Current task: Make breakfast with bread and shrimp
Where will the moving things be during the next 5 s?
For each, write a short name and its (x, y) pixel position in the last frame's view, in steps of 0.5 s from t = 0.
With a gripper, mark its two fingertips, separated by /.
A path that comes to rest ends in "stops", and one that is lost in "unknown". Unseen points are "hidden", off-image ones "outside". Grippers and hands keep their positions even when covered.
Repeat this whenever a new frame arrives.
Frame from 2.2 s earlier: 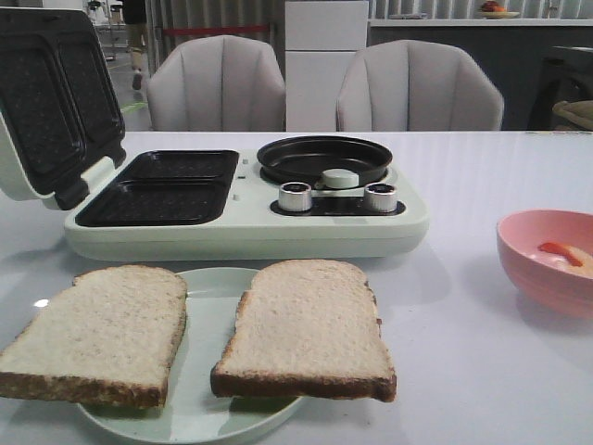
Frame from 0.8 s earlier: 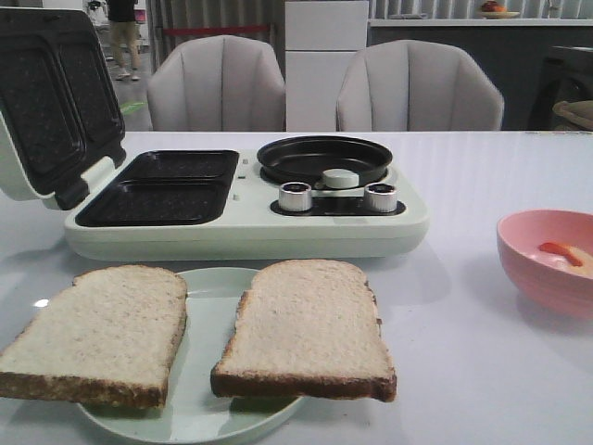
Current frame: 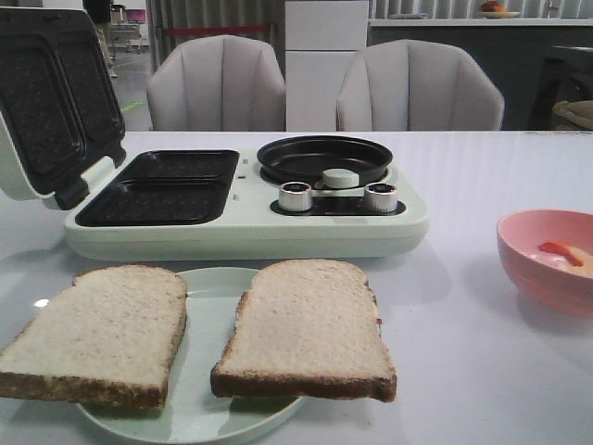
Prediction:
bread slice: (100, 336) (100, 336) (100, 336) (100, 336) (100, 336) (100, 336) (102, 333) (112, 272) (122, 81) (152, 91) (182, 102)
left gripper: outside outside outside outside outside outside (63, 321)/(59, 396) (68, 269)/(67, 308) (50, 53)/(53, 105) (95, 66)/(95, 110) (140, 78)/(138, 115)

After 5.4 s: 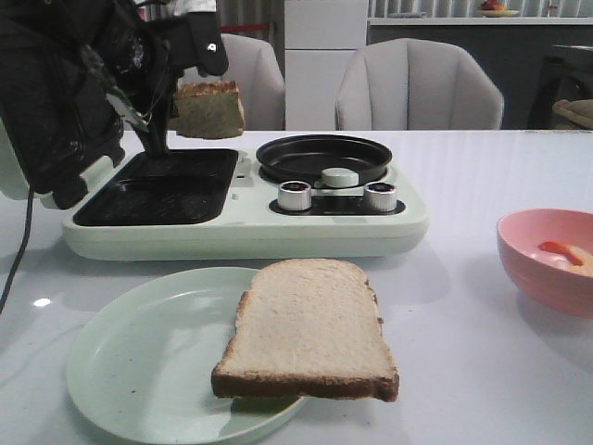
bread slice: (206, 110) (194, 132) (184, 154) (187, 156) stops
left gripper: (176, 88)/(172, 119) (164, 107)/(153, 158) (153, 125)/(134, 195) (141, 104)/(126, 151) (130, 83)/(119, 109) outside outside outside outside outside outside
right gripper: outside outside outside outside outside outside outside outside outside (415, 356)/(508, 383) (335, 324)/(416, 354)

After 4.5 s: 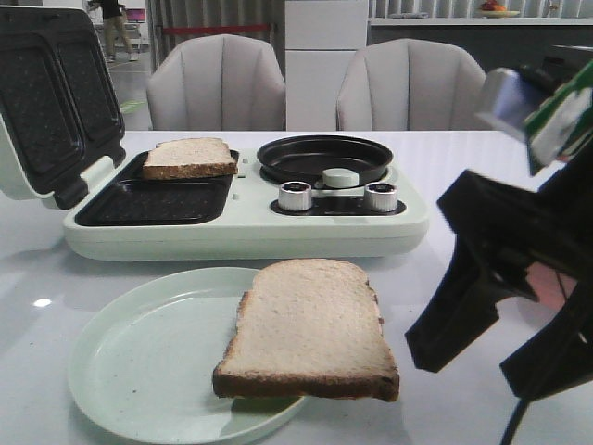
bread slice: (306, 331) (305, 331) (303, 333) (306, 303) (267, 208) (150, 87) (132, 160) (124, 189) stops
right gripper: (419, 357)/(512, 384) (336, 325)/(418, 355) (315, 314)/(376, 336) (325, 285)/(365, 296) (285, 180)/(323, 194) (174, 63)/(206, 78) (158, 113)/(198, 131) (170, 90)/(228, 115) outside (554, 35)/(576, 61) outside

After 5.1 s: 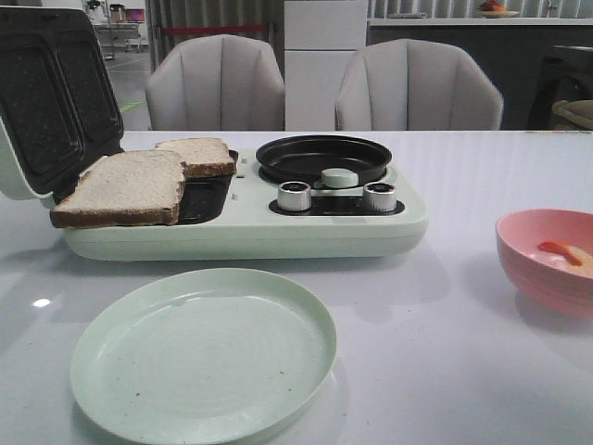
mint sandwich maker lid: (54, 104) (54, 104) (54, 104) (104, 132) (157, 160) (156, 157) stops
pink bowl: (558, 261) (558, 261) (558, 261) (558, 261) (558, 261) (558, 261) (558, 261) (558, 261) (558, 261) (558, 261) (529, 210)
shrimp: (569, 257) (569, 257) (569, 257) (569, 257) (569, 257) (569, 257) (569, 257) (569, 257) (569, 257) (569, 257) (531, 210)

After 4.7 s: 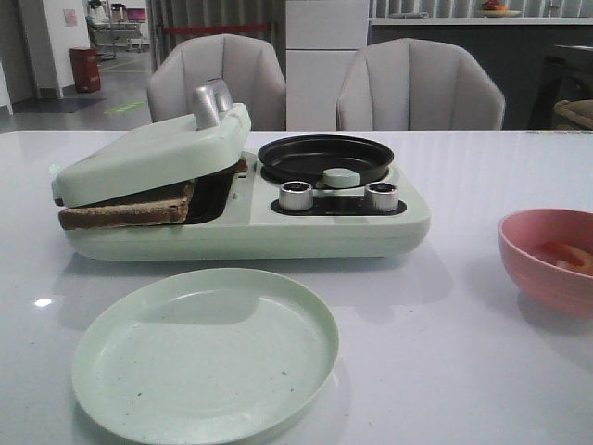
pink bowl: (558, 261) (509, 176) (460, 91) (410, 23) (359, 32) (333, 79) (329, 76) (404, 51) (567, 148) (554, 213) (544, 258)
shrimp: (569, 257) (506, 179) (442, 100) (392, 38) (341, 83) (319, 132) (305, 170) stops
shrimp: hidden hidden hidden hidden (361, 80) (364, 132) (366, 167) stops
right gripper: outside outside outside (469, 3)/(491, 11) (309, 41)/(321, 44) (301, 92)/(311, 92) (294, 96)/(303, 94) (375, 32)/(423, 37) outside outside (574, 166)/(591, 187)

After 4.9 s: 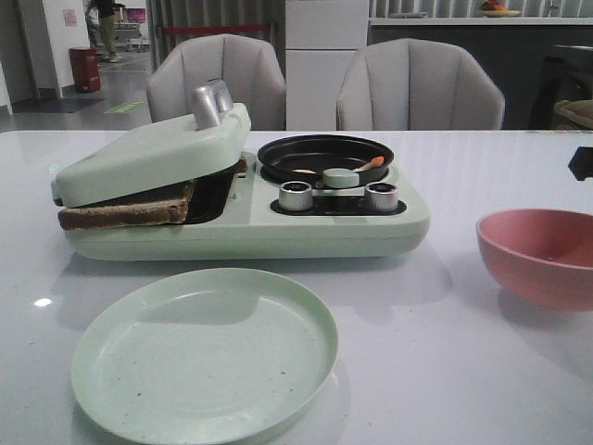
right gripper: (576, 172)/(591, 199) (562, 133)/(584, 125) outside outside outside outside outside outside outside outside outside

